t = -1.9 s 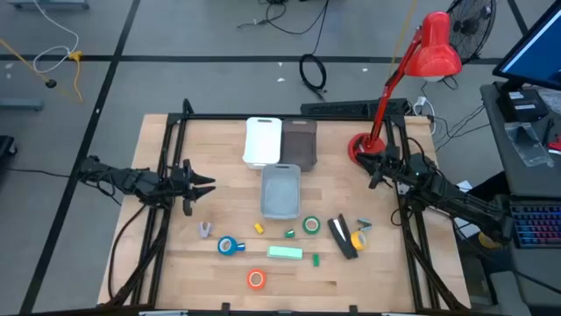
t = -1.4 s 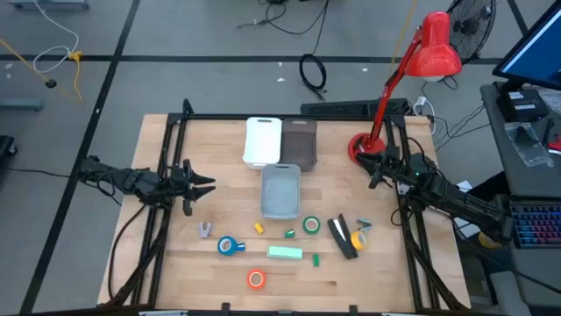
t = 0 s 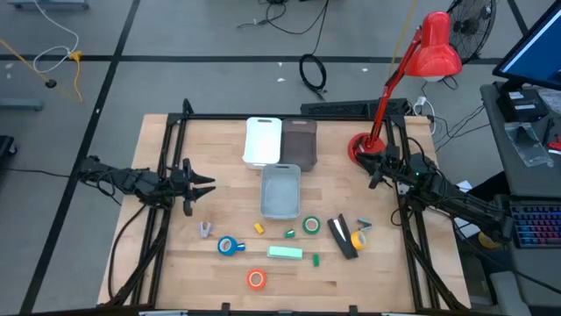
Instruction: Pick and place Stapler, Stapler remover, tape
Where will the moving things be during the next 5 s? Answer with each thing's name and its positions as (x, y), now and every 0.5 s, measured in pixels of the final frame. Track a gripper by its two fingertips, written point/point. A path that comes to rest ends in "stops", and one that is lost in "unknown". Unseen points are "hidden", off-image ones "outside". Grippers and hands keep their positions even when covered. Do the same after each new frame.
robot's right gripper: (355, 157)/(356, 155) (355, 157)/(356, 156) (353, 169)/(353, 167) (362, 200)/(363, 198) (370, 209)/(371, 205) (366, 211)/(368, 202) (363, 218)/(365, 211) (361, 218)/(363, 212) (362, 219)/(364, 213) (360, 218)/(361, 214) (360, 216)/(360, 216)

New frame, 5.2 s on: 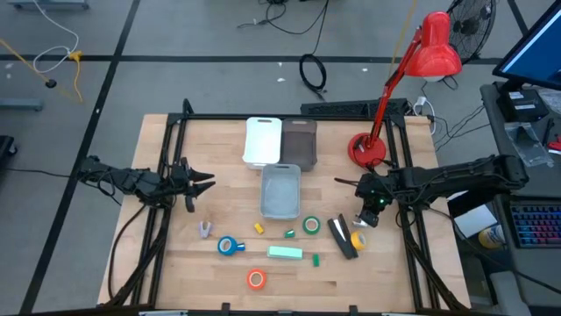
blue-gray staple remover: (360, 221) (359, 219) (333, 199) (328, 191) (313, 188) (293, 186) (288, 184) (287, 182) stops
robot's left gripper: (214, 177)/(216, 183) (214, 173)/(215, 180) (209, 167)/(210, 172) (205, 162)/(204, 167) (216, 167)/(216, 172) (238, 172)/(239, 179) (267, 182)/(268, 190) (280, 186)/(281, 193) (281, 180)/(281, 187) (281, 178)/(282, 185) (286, 179)/(286, 185)
robot's right gripper: (360, 216)/(360, 216) (357, 212)/(357, 212) (336, 193)/(336, 193) (331, 186)/(331, 186) (316, 183)/(316, 183) (294, 182)/(294, 182) (293, 181)/(293, 181) (292, 181)/(292, 181) (292, 175)/(292, 175) stops

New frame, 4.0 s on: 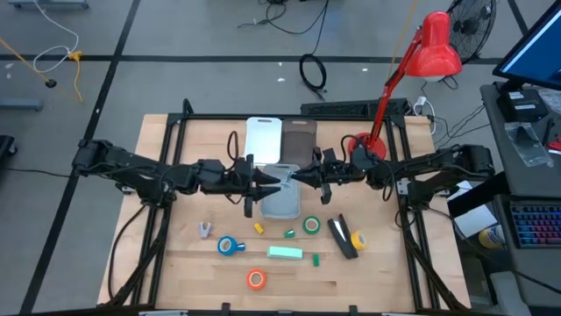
blue-gray staple remover: (287, 180) (287, 180) (287, 179) (287, 179) (287, 181) (287, 186) (287, 190) (278, 171) (265, 140) (262, 134) hidden
robot's left gripper: (281, 180)/(281, 187) (281, 178)/(282, 185) (286, 179)/(286, 185) (286, 180)/(286, 186) (286, 185)/(285, 187) (285, 187)/(285, 187) (285, 192)/(285, 192) (275, 173)/(275, 173) (262, 132)/(262, 132) (267, 132)/(267, 132) (269, 138)/(269, 138)
robot's right gripper: (292, 175)/(292, 175) (292, 172)/(292, 172) (292, 172)/(292, 172) (292, 173)/(292, 173) (292, 173)/(292, 173) (292, 173)/(292, 173) (292, 172)/(292, 169) (299, 177)/(298, 170) (316, 180)/(315, 174) (320, 174)/(320, 168) (320, 174)/(320, 169)

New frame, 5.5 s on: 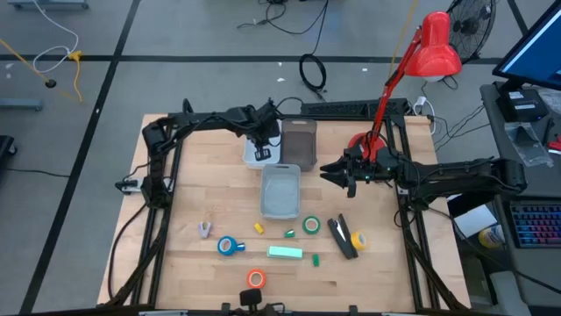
robot's left gripper: (266, 142)/(266, 142) (266, 141)/(267, 142) (265, 136)/(267, 143) (261, 139)/(264, 146) (240, 170)/(245, 178) (202, 206)/(209, 211) (191, 224)/(199, 228) stops

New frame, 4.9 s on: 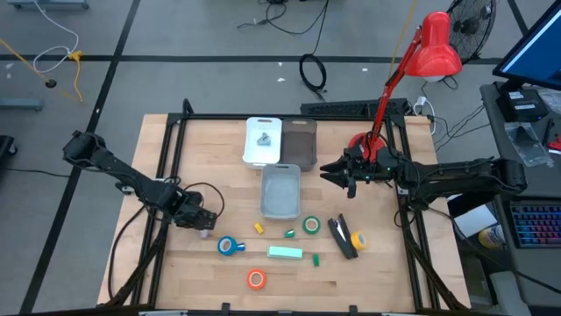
lavender staple remover: (204, 230) (204, 230) (203, 230) (203, 230) (203, 229) (204, 227) (205, 228) (205, 228) (205, 228) (208, 219) (217, 199)
robot's left gripper: (195, 227)/(202, 228) (192, 225)/(199, 227) (196, 223)/(199, 223) (196, 224)/(198, 224) (199, 220)/(200, 220) (200, 218)/(201, 218) (197, 220)/(201, 221) (198, 219)/(202, 220) (197, 219)/(200, 220) (199, 218)/(200, 218) (213, 197)/(213, 197)

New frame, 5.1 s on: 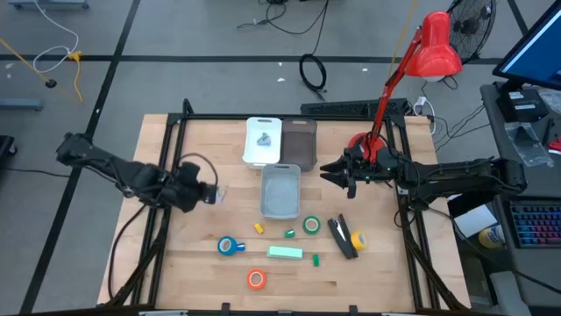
lavender staple remover: (218, 195) (230, 157) hidden hidden (266, 151) stops
robot's left gripper: (216, 188)/(216, 188) (231, 153)/(231, 153) (249, 138)/(249, 138) (262, 140)/(262, 140) (264, 145)/(264, 145) (265, 146)/(265, 146) (265, 144)/(267, 147) (254, 135)/(258, 140) (241, 139)/(245, 144) (236, 168)/(241, 173) (231, 189)/(237, 192)
robot's right gripper: (320, 174)/(320, 168) (321, 171)/(321, 165) (338, 165)/(338, 158) (347, 167)/(347, 160) stops

